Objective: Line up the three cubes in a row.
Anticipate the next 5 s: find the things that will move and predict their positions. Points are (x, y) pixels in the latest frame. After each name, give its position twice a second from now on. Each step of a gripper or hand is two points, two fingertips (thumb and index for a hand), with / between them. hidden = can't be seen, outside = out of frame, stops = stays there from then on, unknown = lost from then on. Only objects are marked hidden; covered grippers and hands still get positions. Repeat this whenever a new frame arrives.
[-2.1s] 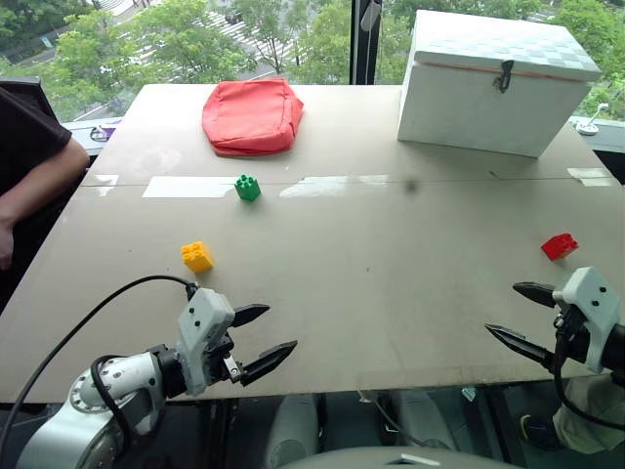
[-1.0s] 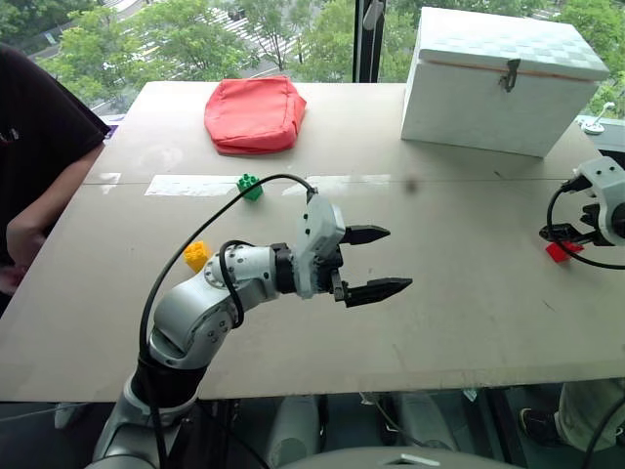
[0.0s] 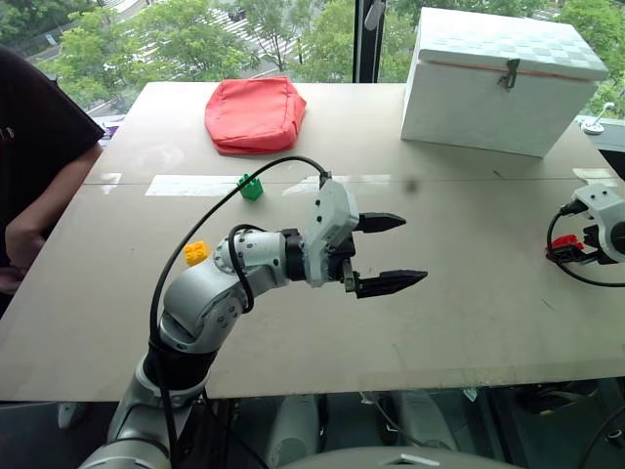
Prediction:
red toy cube: (564, 247) (563, 247) (502, 234) (424, 239) (418, 243) (419, 243) stops
left gripper: (406, 222)/(428, 274) (397, 225)/(419, 275) (356, 246)/(377, 292) (310, 257)/(331, 302) (306, 257)/(328, 302) (306, 259)/(330, 305) (301, 258)/(326, 302) (296, 256)/(321, 298) (286, 254)/(313, 290) (282, 254)/(310, 289) (277, 258)/(305, 292)
right gripper: (554, 241)/(546, 256) (552, 243)/(547, 254) (494, 228)/(490, 242) (420, 230)/(419, 251) (415, 234)/(416, 256) (416, 234)/(418, 256) (414, 225)/(417, 256) (412, 215)/(415, 255) (416, 216)/(417, 256) (417, 222)/(416, 257) (418, 230)/(414, 254)

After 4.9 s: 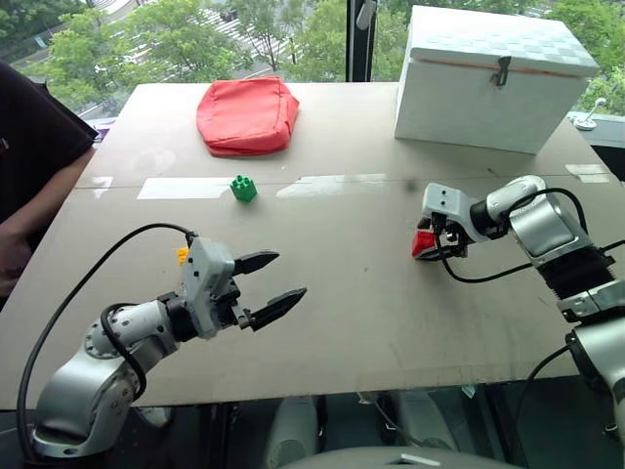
green toy cube: (248, 188) (248, 188) (248, 188) (248, 188) (248, 188) (248, 188) (253, 187) (281, 205) (347, 236) (353, 243) (363, 245)
left gripper: (279, 254)/(307, 288) (277, 261)/(305, 295) (276, 265)/(305, 299) (271, 257)/(299, 290) (256, 215)/(274, 233) (244, 180)/(255, 185) (258, 183)/(267, 193) (283, 198)/(292, 214) (349, 227)/(356, 248) (355, 233)/(361, 254) (364, 234)/(370, 257)
right gripper: (417, 227)/(415, 258) (412, 228)/(413, 257) (406, 227)/(412, 261) (402, 216)/(408, 256) (407, 200)/(394, 245) (415, 191)/(384, 238) (426, 204)/(393, 253) (438, 233)/(410, 280) (470, 250)/(442, 301) (482, 259)/(454, 309) (482, 266)/(454, 317)
human hand: (18, 274)/(7, 283) (17, 274)/(6, 284) (17, 274)/(6, 284) (19, 272)/(8, 282) (25, 265)/(13, 275) (29, 260)/(18, 269) stops

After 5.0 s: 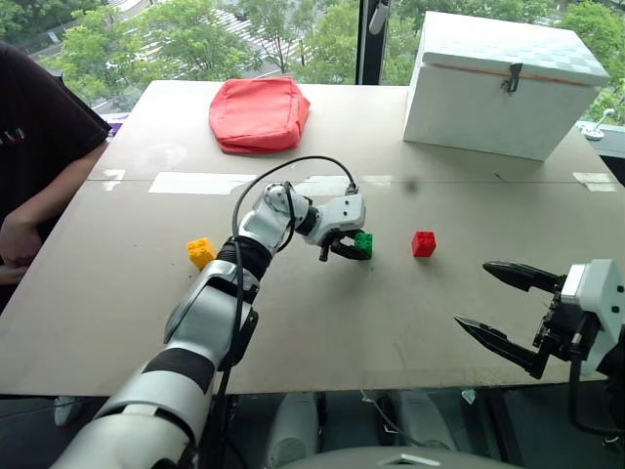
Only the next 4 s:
yellow toy cube: (198, 256) (198, 256) (198, 256) (200, 253) (203, 248) (278, 228) (311, 245) stops
left gripper: (364, 234)/(370, 257) (363, 227)/(362, 261) (211, 222)/(253, 225) (182, 237)/(220, 233) (192, 243)/(215, 240) (276, 216)/(291, 233) (314, 233)/(317, 255) (315, 232)/(319, 253) (322, 232)/(323, 260)
right gripper: (482, 266)/(454, 317) (488, 265)/(458, 315) (443, 247)/(421, 306) (433, 243)/(418, 304) (436, 243)/(424, 304) (446, 252)/(423, 310) (464, 263)/(436, 318) (466, 263)/(437, 316) (467, 267)/(437, 321)

